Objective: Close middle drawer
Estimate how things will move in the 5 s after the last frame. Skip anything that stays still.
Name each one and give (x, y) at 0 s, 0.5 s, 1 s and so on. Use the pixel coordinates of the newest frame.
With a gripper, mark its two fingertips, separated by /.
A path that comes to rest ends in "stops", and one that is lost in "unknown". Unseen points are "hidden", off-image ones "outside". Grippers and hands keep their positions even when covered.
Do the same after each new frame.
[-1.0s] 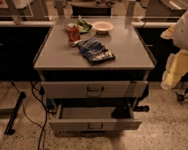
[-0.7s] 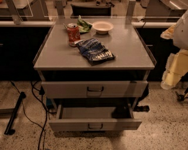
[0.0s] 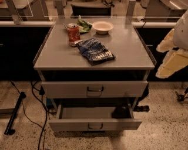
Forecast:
robot gripper: (158, 76)/(157, 50) (153, 76)/(153, 68) (144, 89)/(143, 86) (139, 96)/(138, 93) (137, 101)/(137, 98) (135, 114)/(135, 111) (131, 123)/(131, 121) (127, 129)/(127, 126) (125, 135)/(125, 132) stops

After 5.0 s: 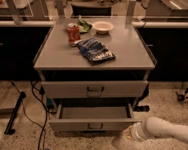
gray drawer with black handle: (95, 117) (95, 117) (95, 117) (95, 117) (95, 117) (95, 116) (95, 114) (95, 111) (95, 109) (95, 107) (95, 105)
robot gripper: (124, 136)/(124, 133) (123, 134)/(123, 131) (120, 130)/(121, 127) (120, 130)/(121, 127) (121, 129)/(122, 127) (121, 128)/(122, 125) (119, 125)/(121, 122) (118, 122)/(119, 120) (116, 119)/(117, 117) (115, 118)/(117, 115) (115, 116)/(116, 114)

